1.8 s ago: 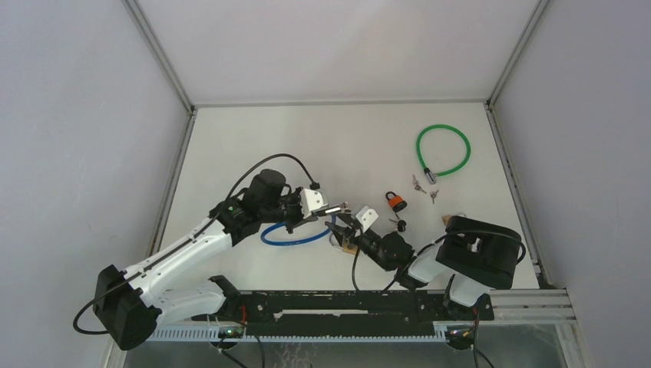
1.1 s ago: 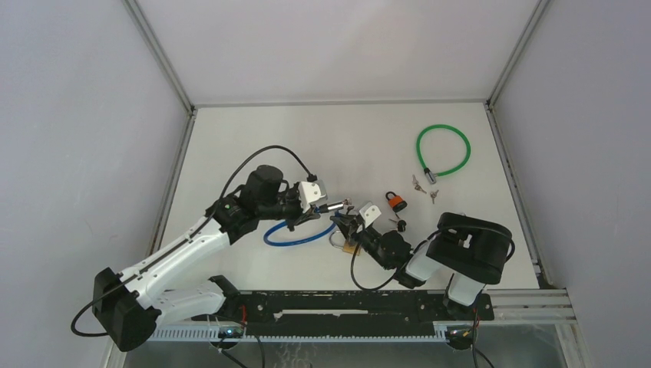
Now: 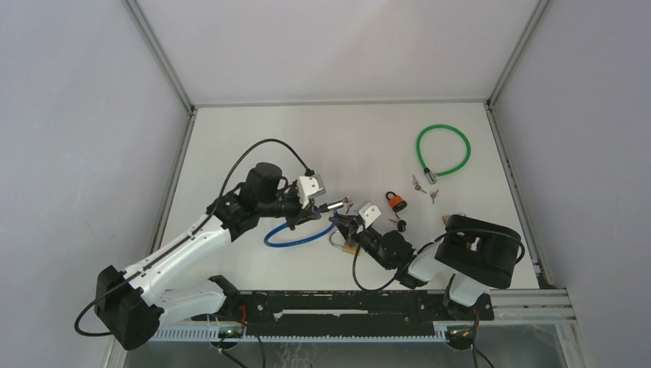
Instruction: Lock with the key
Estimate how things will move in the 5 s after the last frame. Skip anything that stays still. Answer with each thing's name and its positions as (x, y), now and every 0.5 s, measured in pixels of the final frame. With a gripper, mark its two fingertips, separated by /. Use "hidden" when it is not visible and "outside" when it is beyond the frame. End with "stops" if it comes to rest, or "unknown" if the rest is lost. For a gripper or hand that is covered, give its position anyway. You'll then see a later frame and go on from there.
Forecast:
robot's left gripper: (320, 215)/(321, 215) (321, 215)/(321, 216) (322, 221)/(322, 222) (326, 224)/(327, 224) (324, 223)/(325, 224) (319, 208)/(329, 235) (326, 197)/(334, 217) (333, 211)/(333, 212) (337, 214)/(338, 218) (332, 209)/(334, 214) (331, 207)/(332, 212)
robot's right gripper: (333, 215)/(333, 215) (334, 216)/(334, 216) (335, 217)/(335, 217) (339, 217)/(339, 217) (338, 216)/(338, 216) (334, 213)/(334, 213) (333, 213)/(333, 213) (334, 213)/(334, 213) (341, 215)/(341, 215) (336, 218)/(340, 213) (340, 239)/(349, 224)

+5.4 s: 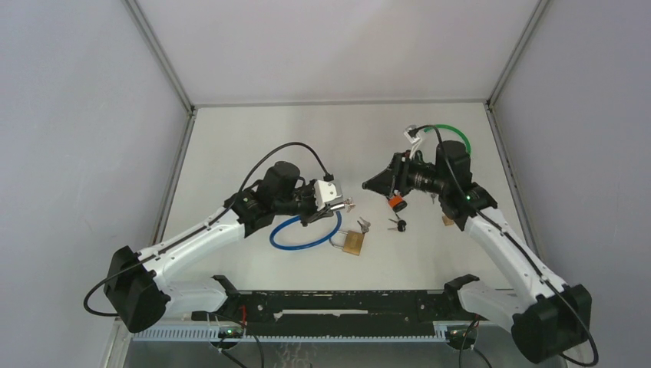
silver keys of the blue cable lock: (350, 205) (350, 206) (350, 206) (347, 211) (345, 216) (348, 219) (350, 218) (351, 216) (350, 214) stops
robot's left gripper: (331, 207)/(332, 212) (331, 208)/(332, 213) (331, 208)/(332, 213) (328, 211)/(329, 216) (328, 221)/(329, 226) (330, 227)/(330, 232) (332, 225)/(332, 230) (332, 218)/(333, 223) stops
robot's right gripper: (363, 185)/(372, 182) (350, 199)/(352, 199) (348, 203)/(348, 203) (343, 206)/(343, 206) (342, 214)/(342, 214) (346, 223)/(346, 223) (349, 237)/(350, 221) (366, 217)/(374, 205) (358, 210)/(362, 222) (350, 204)/(353, 214) (349, 206)/(351, 211)

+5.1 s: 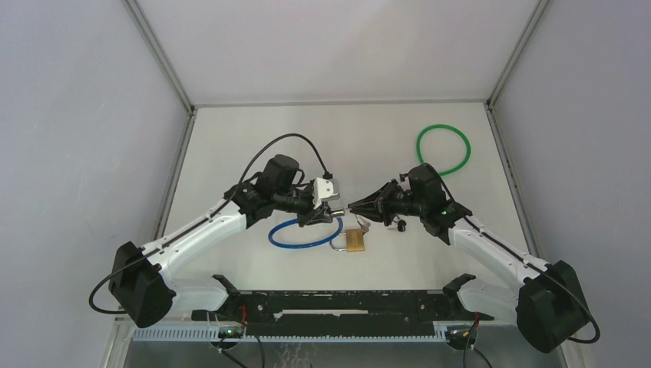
robot's right gripper: (349, 208)/(350, 210) (352, 207)/(352, 207) (362, 217)/(370, 214) (342, 224)/(351, 215) (337, 214)/(345, 207) (333, 211)/(341, 203) (336, 209)/(336, 209) (336, 208)/(336, 208) (335, 207)/(335, 207) (329, 225)/(341, 212) (369, 211)/(375, 191)

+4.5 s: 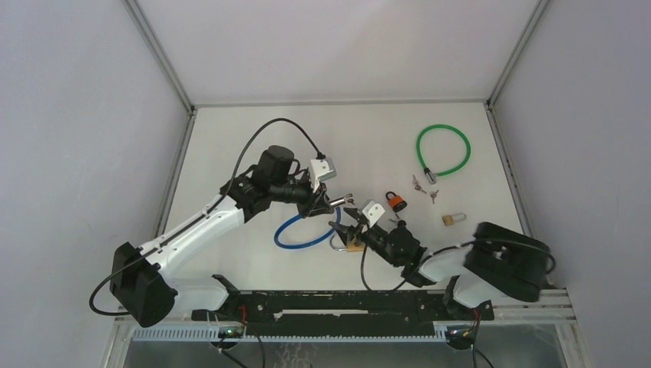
blue cable lock: (309, 226) (309, 219) (306, 215) (303, 217) (301, 218) (298, 217) (296, 214) (298, 216) (299, 218) (308, 216) (322, 212)
silver keys of the blue cable lock: (350, 198) (346, 198) (342, 199) (340, 201) (340, 204) (338, 205) (331, 201) (332, 203) (331, 205) (330, 202) (329, 194)
robot's left gripper: (332, 205)/(333, 209) (330, 205)/(331, 210) (322, 199)/(323, 205) (321, 203)/(322, 209) (321, 205)/(322, 211) (320, 202)/(321, 208) (308, 200)/(308, 206) (313, 206)/(314, 212) (314, 207)/(314, 213) (313, 203)/(313, 209) (307, 192)/(307, 199)
robot's right gripper: (330, 221)/(342, 209) (368, 217)/(375, 195) (356, 207)/(356, 187) (341, 204)/(341, 191) (338, 199)/(338, 199) (344, 198)/(344, 198) (352, 208)/(359, 183) (333, 211)/(334, 190) (330, 205)/(330, 199) (332, 200)/(332, 200) (364, 184)/(364, 184)

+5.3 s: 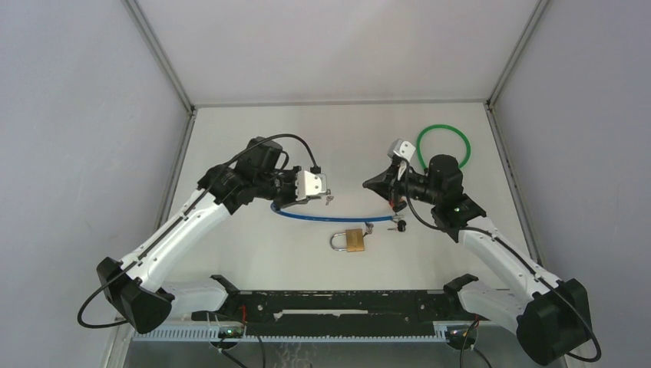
blue cable lock: (324, 211) (320, 199) (315, 186) (322, 170) (328, 160) (334, 151) (342, 159) (349, 167) (364, 169) (356, 171) (347, 182)
silver keys of the blue cable lock: (329, 195) (318, 155) (308, 115) (320, 86) (325, 78) (331, 70) hidden hidden (375, 259) (417, 247) (371, 271)
robot's left gripper: (306, 194)/(307, 200) (305, 167)/(308, 172) (300, 137)/(304, 141) (315, 108)/(318, 110) (326, 92)/(330, 95) (332, 95)/(334, 98) (313, 110)/(316, 111) (284, 142)/(303, 153) (278, 130)/(292, 156) (267, 88)/(282, 127) (283, 141)/(291, 159)
robot's right gripper: (364, 183)/(364, 183) (377, 194)/(388, 191) (382, 153)/(397, 148) (374, 162)/(393, 164) (375, 178)/(385, 203) (352, 189)/(355, 211) (371, 164)/(371, 166) (378, 119)/(380, 119) (346, 120)/(348, 118) (322, 137)/(323, 134) (315, 134)/(315, 131)

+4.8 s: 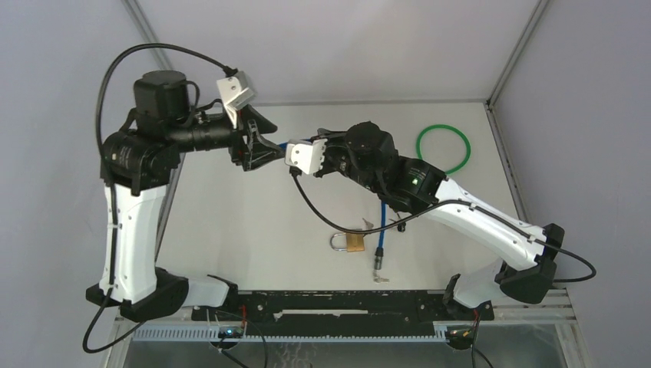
blue cable lock: (352, 184) (336, 178) (343, 183) (337, 180) (339, 177) (345, 150) (355, 138) (354, 162) (329, 189) (311, 188) (302, 182)
silver keys of the blue cable lock: (379, 277) (351, 257) (354, 270) (338, 273) (334, 271) (345, 229) (374, 212) (379, 224) (371, 240) (348, 238) (325, 233)
robot's left gripper: (278, 130)/(287, 152) (290, 153)/(290, 155) (294, 153)/(295, 156) (297, 147)/(298, 149) (297, 149)/(298, 152) (279, 144)/(294, 175) (283, 174)/(295, 207) (276, 198)/(291, 224) (282, 202)/(294, 224) (292, 197)/(293, 199) (285, 180)/(286, 183)
robot's right gripper: (318, 134)/(319, 131) (316, 132)/(316, 130) (347, 156)/(361, 133) (359, 206)/(370, 197) (352, 190)/(352, 190) (377, 147)/(378, 146) (395, 128)/(397, 127) (391, 153)/(392, 152) (355, 177)/(356, 176) (351, 182)/(356, 174) (361, 216)/(366, 197)

